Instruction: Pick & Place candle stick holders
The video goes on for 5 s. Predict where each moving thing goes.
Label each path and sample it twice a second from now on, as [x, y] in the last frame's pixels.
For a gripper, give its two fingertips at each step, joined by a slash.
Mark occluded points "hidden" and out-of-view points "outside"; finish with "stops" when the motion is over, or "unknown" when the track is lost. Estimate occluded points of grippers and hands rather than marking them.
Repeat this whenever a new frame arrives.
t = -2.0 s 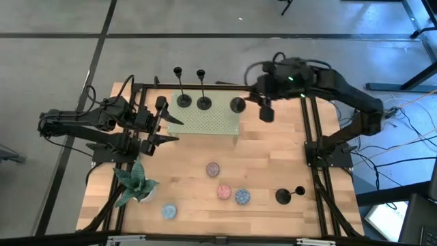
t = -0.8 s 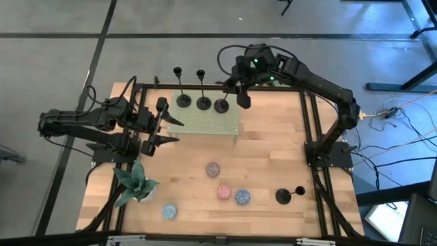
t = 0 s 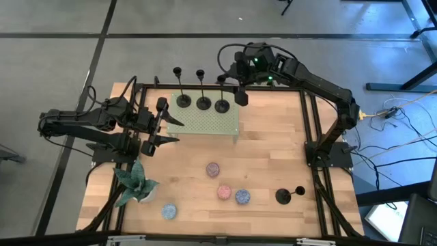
robot's left gripper: [183, 126]/[179, 139] [184, 126]/[179, 140] [184, 127]/[180, 140] [184, 127]/[180, 140] [184, 127]/[180, 140] [184, 127]/[180, 140] [184, 126]/[180, 140] [184, 113]/[185, 126] [173, 94]/[179, 104] [173, 92]/[180, 100] [167, 99]/[172, 106]
robot's right gripper: [221, 90]/[221, 77] [221, 85]/[222, 72] [223, 77]/[225, 63] [242, 100]/[242, 85] [259, 149]/[256, 135] [274, 165]/[273, 154] [283, 184]/[281, 174] [275, 170]/[273, 159] [270, 156]/[271, 145] stops

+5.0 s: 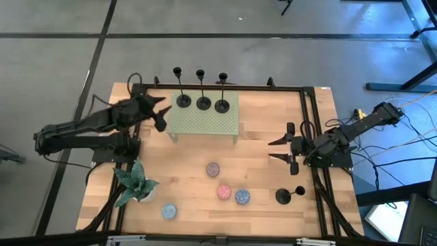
robot's left gripper: [167, 99]/[172, 106] [173, 94]/[179, 100] [177, 89]/[183, 95] [179, 87]/[185, 92] [182, 90]/[184, 91] [182, 90]/[183, 90] [178, 91]/[178, 91] [178, 91]/[179, 92] [177, 91]/[179, 94] [174, 89]/[178, 93] [178, 99]/[182, 105]

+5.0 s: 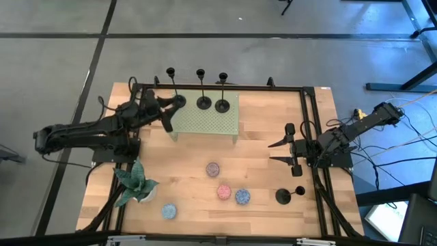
black candlestick holder: [203, 91] [203, 91] [203, 91] [203, 91] [203, 91] [203, 91] [203, 92] [200, 92] [197, 91] [195, 89] [194, 88]
robot's left gripper: [178, 99]/[182, 105] [193, 105]/[197, 111] [199, 95]/[204, 99] [199, 89]/[205, 93] [201, 87]/[206, 91] [203, 89]/[205, 90] [204, 91]/[204, 91] [202, 91]/[202, 92] [197, 91]/[198, 91] [195, 88]/[195, 88] [194, 87]/[196, 88]

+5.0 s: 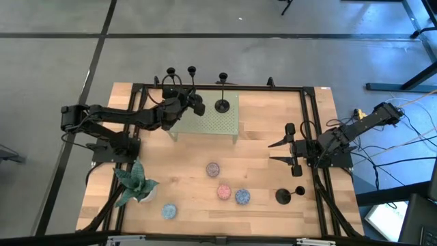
robot's left gripper: [194, 87]/[196, 88] [193, 88]/[196, 90] [193, 89]/[197, 91] [191, 88]/[198, 91] [194, 96]/[201, 102] [191, 115]/[196, 123] [184, 127]/[188, 136] stops
robot's right gripper: [270, 158]/[268, 147] [270, 158]/[268, 147] [270, 158]/[268, 147] [270, 158]/[268, 147] [270, 158]/[268, 147] [270, 157]/[268, 147] [258, 129]/[261, 121] [241, 111]/[243, 103] [223, 97]/[225, 90] [220, 98]/[221, 93] [220, 92]/[221, 91]

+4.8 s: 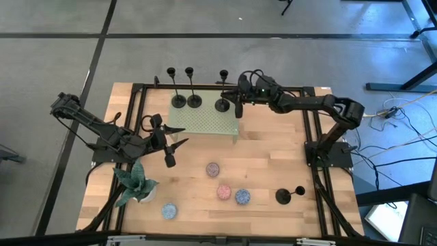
black candlestick holder: [223, 92] [217, 83] [212, 87] stops
robot's right gripper: [221, 95]/[221, 94] [216, 85]/[216, 85] [209, 87]/[209, 87] [208, 90]/[209, 90] [208, 92]/[209, 88] [208, 95]/[209, 88] [219, 98]/[221, 87] [264, 133]/[260, 121] [289, 167]/[283, 157] [300, 183]/[293, 175] [298, 184]/[290, 176]

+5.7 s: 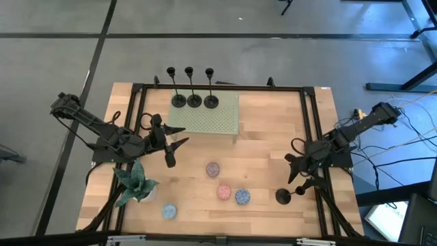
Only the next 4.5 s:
black candlestick holder: [290, 195] [287, 194] [285, 194] [276, 167] [264, 127] [250, 112] [236, 97] [231, 92] stops
robot's right gripper: [298, 193]/[289, 184] [294, 197]/[284, 188] [288, 193]/[287, 192] [273, 174]/[272, 173] [272, 113]/[272, 113] [246, 91]/[247, 90] [230, 84]/[231, 83] [226, 86]/[227, 86] stops

